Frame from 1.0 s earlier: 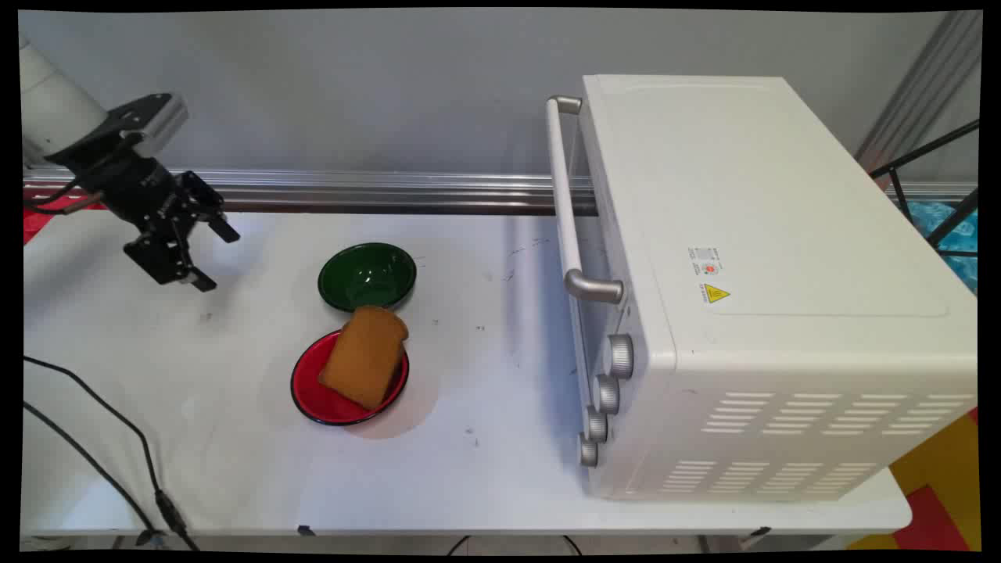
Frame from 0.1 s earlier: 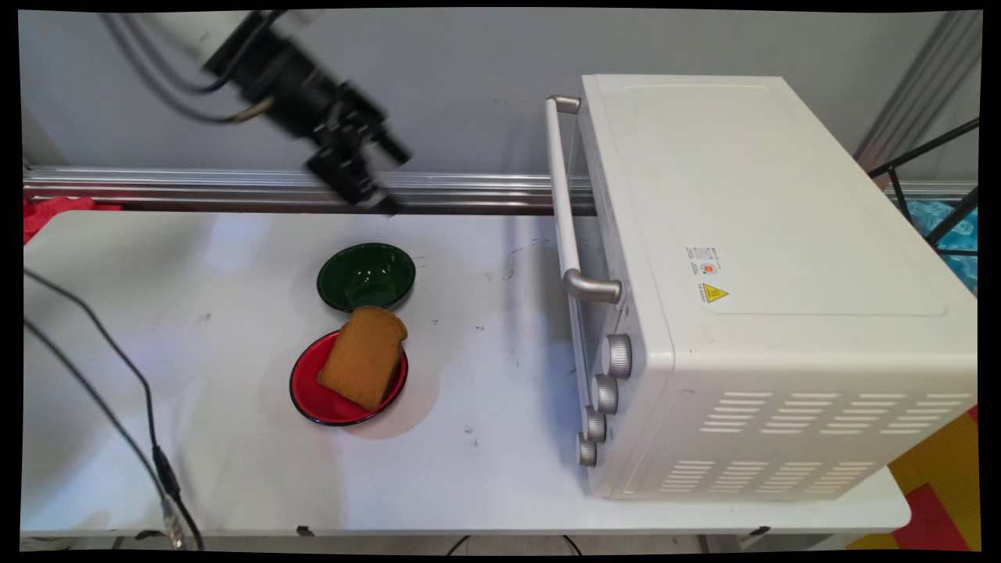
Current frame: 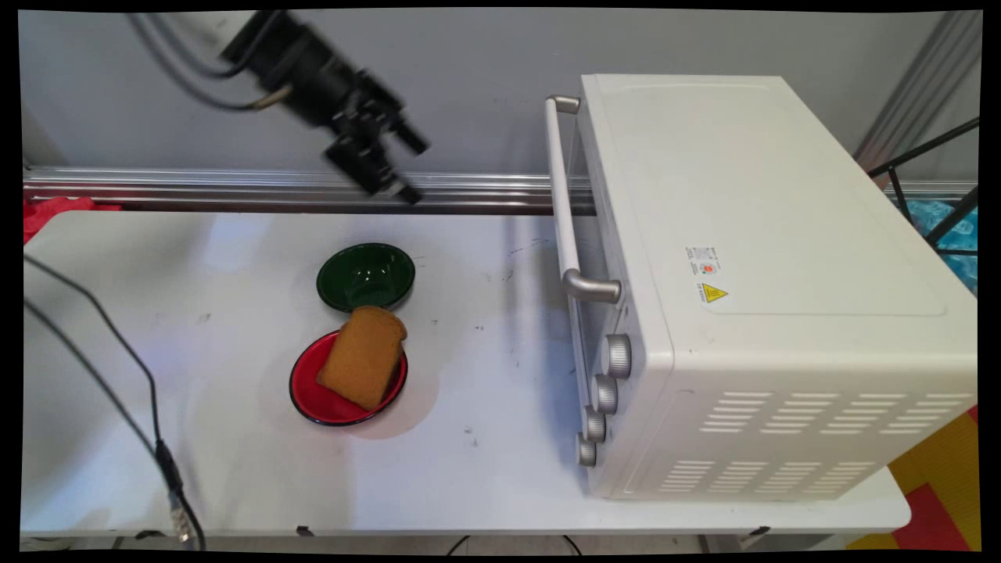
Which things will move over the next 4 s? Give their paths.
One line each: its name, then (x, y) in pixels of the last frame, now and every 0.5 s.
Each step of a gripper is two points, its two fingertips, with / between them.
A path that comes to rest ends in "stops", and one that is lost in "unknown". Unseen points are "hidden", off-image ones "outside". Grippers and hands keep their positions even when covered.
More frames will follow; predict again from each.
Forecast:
toaster oven glass door with handle: (582, 247) (582, 247) (582, 247) (582, 247) (580, 247) (573, 248) (558, 251) (526, 260) (507, 269)
black robot gripper: (416, 199)/(424, 149) (519, 142)/(517, 94) (554, 138)/(549, 94) (566, 148)/(560, 120) (574, 161)/(566, 144) (567, 180)/(561, 164) (544, 200)/(540, 185) (484, 225)/(483, 209) (450, 244)/(450, 228)

